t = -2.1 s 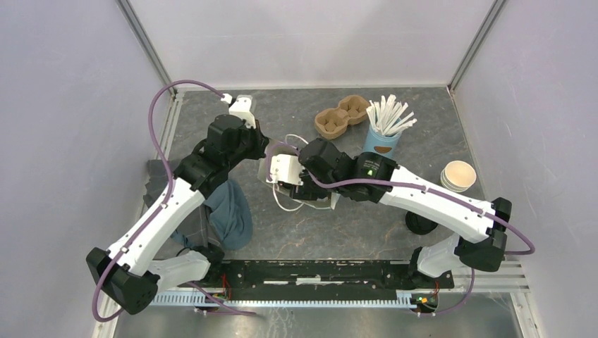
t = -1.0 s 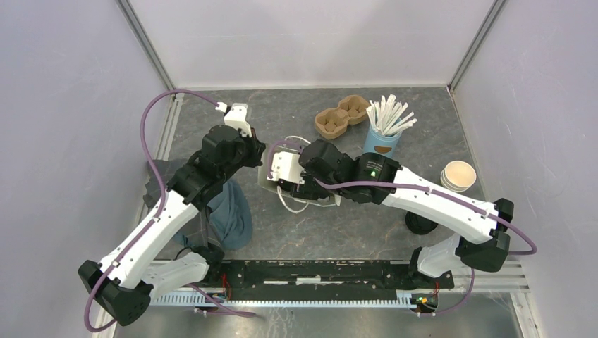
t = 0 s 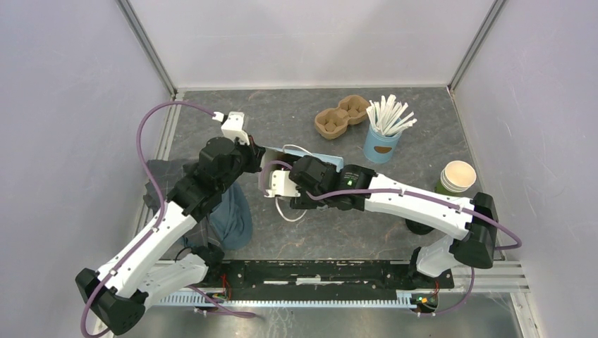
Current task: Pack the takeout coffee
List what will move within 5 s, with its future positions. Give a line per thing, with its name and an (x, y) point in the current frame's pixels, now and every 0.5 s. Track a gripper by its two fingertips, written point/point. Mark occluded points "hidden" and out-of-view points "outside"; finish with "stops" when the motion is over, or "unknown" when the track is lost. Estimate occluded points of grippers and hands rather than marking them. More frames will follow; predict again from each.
light blue paper bag: (300, 176) (301, 176) (302, 177) (309, 178) (314, 179) (314, 178) (315, 176) (317, 173) (317, 174) (317, 177) (315, 179)
coffee cup with black lid: (284, 170) (285, 171) (286, 172) (293, 175) (298, 177) (297, 175) (298, 174) (299, 172) (300, 176) (301, 183) (301, 189)
robot's left gripper: (264, 148)/(264, 148) (265, 150)/(265, 150) (268, 156)/(268, 156) (272, 162)/(272, 162) (278, 167)/(278, 167) (277, 165)/(277, 165) (278, 163)/(278, 163) (281, 162)/(281, 162) (282, 166)/(282, 166) (284, 173)/(284, 173) (283, 179)/(283, 179)
robot's right gripper: (314, 194)/(316, 172) (319, 184)/(323, 161) (321, 184)/(323, 163) (327, 184)/(331, 164) (329, 182)/(335, 162) (331, 181)/(335, 162) (333, 180)/(338, 161) (332, 174)/(338, 155) (330, 174)/(337, 155) (331, 180)/(337, 160) (330, 186)/(334, 165)

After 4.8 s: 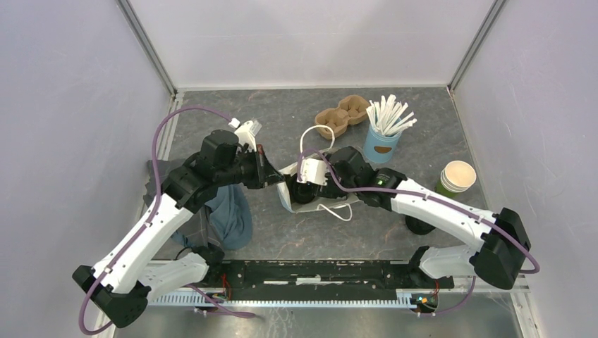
light blue paper bag: (317, 181) (312, 175) (308, 169) stops
coffee cup with black lid: (302, 190) (299, 189) (295, 178) (292, 175) stops
white wrapped straw: (390, 118) (390, 118) (390, 118) (390, 118) (390, 118) (390, 118) (390, 118) (390, 118) (390, 118) (386, 100) (355, 103)
robot's left gripper: (284, 178)/(284, 178) (278, 171)/(278, 171) (272, 156)/(272, 156) (264, 149)/(264, 149) (267, 150)/(267, 150) (268, 149)/(268, 149) (267, 150)/(268, 150) (256, 151)/(270, 149) (247, 144)/(263, 142) (243, 144)/(259, 142) (241, 143)/(257, 141)
robot's right gripper: (331, 185)/(336, 164) (325, 184)/(328, 163) (319, 179)/(320, 160) (312, 174)/(315, 154) (311, 176)/(317, 150) (307, 167)/(318, 142) (328, 117)/(355, 96) (380, 121)/(395, 117) (382, 110)/(387, 110) (396, 87)/(396, 87) (365, 88)/(365, 88)

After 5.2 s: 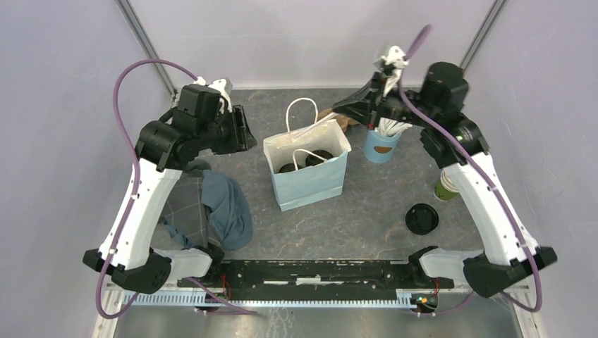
white wrapped straw: (328, 118) (305, 142) (306, 154) stops
white wrapped straw: (386, 119) hidden hidden hidden (386, 119) (386, 119) (386, 119) (385, 119) (379, 117) (368, 111) (358, 105)
robot's right gripper: (334, 106)/(334, 106) (305, 125)/(305, 125) (302, 136)/(316, 119) (377, 119)/(394, 111) (393, 122)/(401, 120) (396, 121)/(406, 119) (380, 127)/(387, 124) (382, 131)/(388, 129) (389, 131)/(392, 130) (397, 124)/(397, 124) (418, 85)/(418, 85)

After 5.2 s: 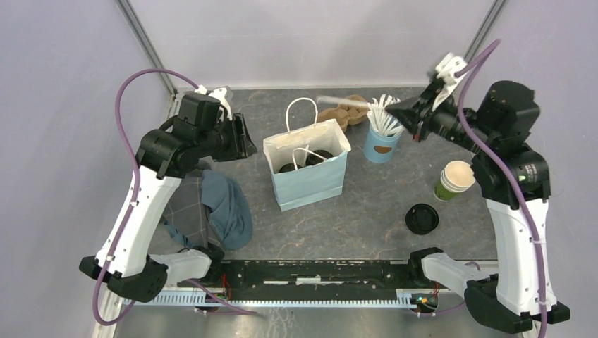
light blue paper bag: (307, 166) (307, 166) (307, 166) (307, 166) (307, 166) (307, 166) (307, 166) (306, 165) (327, 174) (321, 188) (321, 188)
coffee cup with black lid: (291, 173) (291, 173) (291, 173) (291, 173) (291, 173) (291, 173) (291, 173) (290, 172) hidden (324, 202) hidden
coffee cup with black lid: (319, 162) (319, 162) (319, 162) (319, 162) (319, 162) (319, 162) (319, 162) (318, 160) hidden (316, 181) (319, 180)
white wrapped straw: (306, 159) (306, 159) (306, 159) (306, 159) (306, 159) (306, 159) (306, 159) (305, 157) hidden (305, 194) (305, 192)
white wrapped straw: (353, 103) (321, 151) (310, 158) (306, 157) (309, 160) (311, 163) (311, 164) (313, 159) (309, 150) (313, 171) (312, 171)
robot's left gripper: (241, 152)/(256, 150) (240, 154)/(255, 152) (240, 156)/(255, 155) (241, 155)/(256, 153) (236, 136)/(251, 134) (243, 140)/(257, 136) (248, 140)/(262, 136) (250, 139)/(265, 135) (253, 138)/(267, 134) (263, 152)/(284, 145) (270, 160)/(288, 153)
robot's right gripper: (387, 106)/(387, 106) (355, 153)/(355, 153) (328, 145)/(328, 145) (324, 146)/(332, 130) (356, 127)/(380, 109) (324, 150)/(337, 147) (325, 155)/(333, 153) (322, 157)/(323, 156) (328, 138)/(328, 138) (331, 151)/(331, 151) (331, 151)/(331, 151)

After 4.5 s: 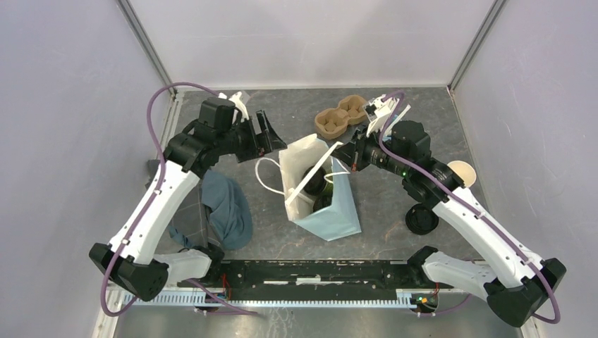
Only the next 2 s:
robot's left gripper: (265, 153)/(286, 146) (270, 161)/(287, 154) (276, 168)/(278, 167) (280, 151)/(280, 151) (282, 149)/(282, 149)
robot's right gripper: (331, 151)/(331, 151) (331, 151)/(331, 151) (329, 152)/(329, 152) (331, 154)/(331, 154) (326, 140)/(339, 135)

